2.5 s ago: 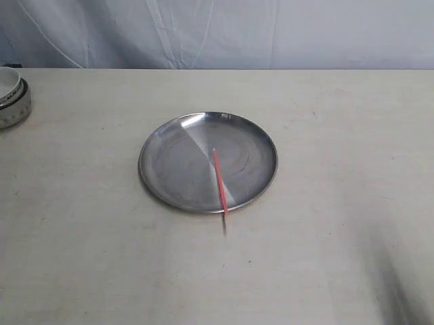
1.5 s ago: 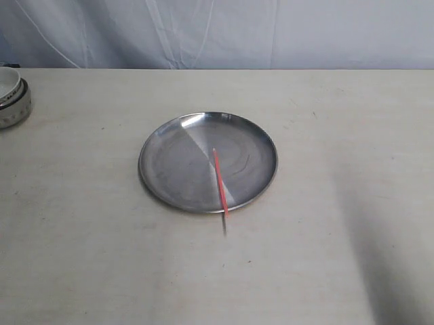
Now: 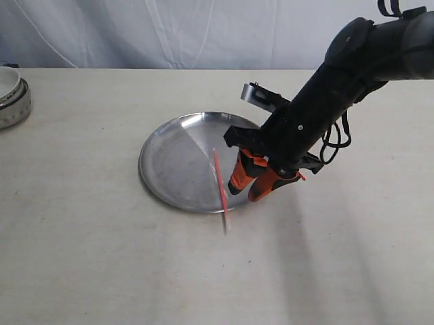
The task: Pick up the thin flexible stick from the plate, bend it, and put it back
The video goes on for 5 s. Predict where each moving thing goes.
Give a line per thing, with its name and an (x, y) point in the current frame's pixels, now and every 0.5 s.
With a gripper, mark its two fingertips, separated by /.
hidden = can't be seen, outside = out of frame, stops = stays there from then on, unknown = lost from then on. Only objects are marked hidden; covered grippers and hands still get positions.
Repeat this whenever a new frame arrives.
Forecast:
thin orange flexible stick: (221, 188) (221, 188) (221, 188) (221, 188) (221, 184) (221, 176) (217, 122) (212, 105) (208, 121) (206, 124) (203, 126)
robot's left gripper: outside outside outside outside outside outside outside outside (18, 53)/(24, 26) (143, 67)/(152, 33) (167, 69)/(174, 53)
robot's right gripper: (229, 190)/(252, 195) (220, 200)/(243, 203) (216, 218)/(240, 221) (214, 220)/(237, 224) (223, 220)/(227, 221) (226, 215)/(229, 215) (225, 149)/(228, 149) (240, 170)/(243, 169) (236, 170)/(238, 168) (230, 170)/(233, 168) (221, 170)/(223, 169)

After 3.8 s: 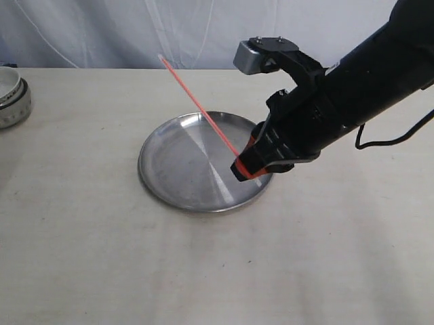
thin orange flexible stick: (210, 121) (207, 123) (204, 125) (201, 127) (198, 131) (197, 130) (199, 126) (205, 112) (208, 101) (207, 96) (209, 97)
robot's left gripper: outside (115, 66)/(125, 32) (161, 72)/(172, 41) (172, 60)/(173, 58) (173, 68)/(174, 67) (174, 58)/(175, 57) (174, 57)/(175, 55) (173, 58)/(174, 57) (174, 61)/(175, 60) (197, 85)/(197, 84) (196, 85)/(197, 85)
robot's right gripper: (237, 173)/(239, 171) (233, 171)/(235, 169) (226, 170)/(228, 168) (221, 171)/(223, 170) (205, 171)/(228, 157) (193, 155)/(218, 146) (181, 152)/(186, 150) (186, 139)/(188, 139) (198, 105)/(199, 105) (203, 86)/(205, 86) (204, 84)/(205, 84)

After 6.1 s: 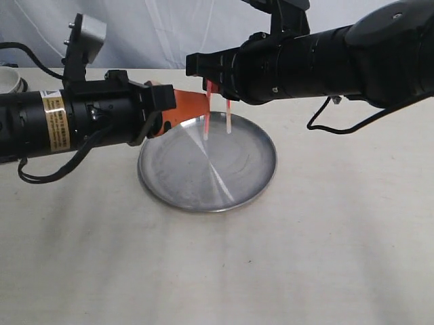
thin orange flexible stick: (218, 101) (213, 102) (209, 103) (209, 102) (208, 101) (207, 100) (207, 100) (207, 96) (209, 97) (229, 53) (228, 87)
robot's left gripper: (209, 106)/(209, 106) (210, 111)/(211, 111) (209, 113)/(209, 113) (209, 113)/(209, 113) (208, 112)/(209, 112) (208, 111)/(208, 111) (208, 111)/(208, 111) (207, 109)/(208, 109) (212, 112)/(212, 112) (201, 123)/(202, 123) (103, 112)/(104, 112)
robot's right gripper: (205, 81)/(206, 81) (205, 81)/(206, 81) (192, 83)/(193, 83) (191, 81)/(192, 82) (190, 80)/(192, 80) (189, 79)/(190, 79) (188, 78)/(190, 78) (186, 75)/(187, 76) (191, 77)/(192, 78) (212, 61)/(214, 61) (214, 112)/(215, 112)

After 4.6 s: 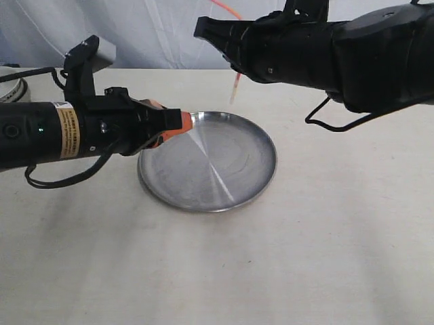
thin orange flexible stick: (234, 42) (226, 98) (229, 145) (230, 154) stops
robot's left gripper: (194, 124)/(194, 124) (90, 110)/(90, 110) (91, 102)/(92, 102) (78, 85)/(78, 85) (81, 74)/(81, 74) stops
robot's right gripper: (223, 53)/(225, 54) (211, 126)/(212, 126) (223, 122)/(245, 131) (247, 52)/(247, 52) (293, 88)/(293, 88) outside outside outside outside stops

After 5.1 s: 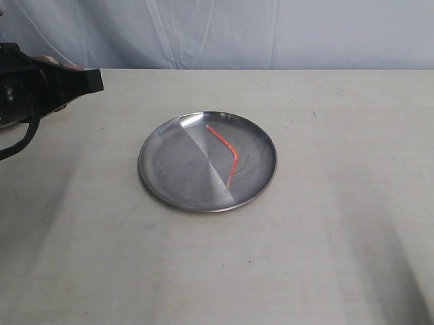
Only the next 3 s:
robot's left gripper: (82, 74)/(82, 74) outside outside outside outside stops

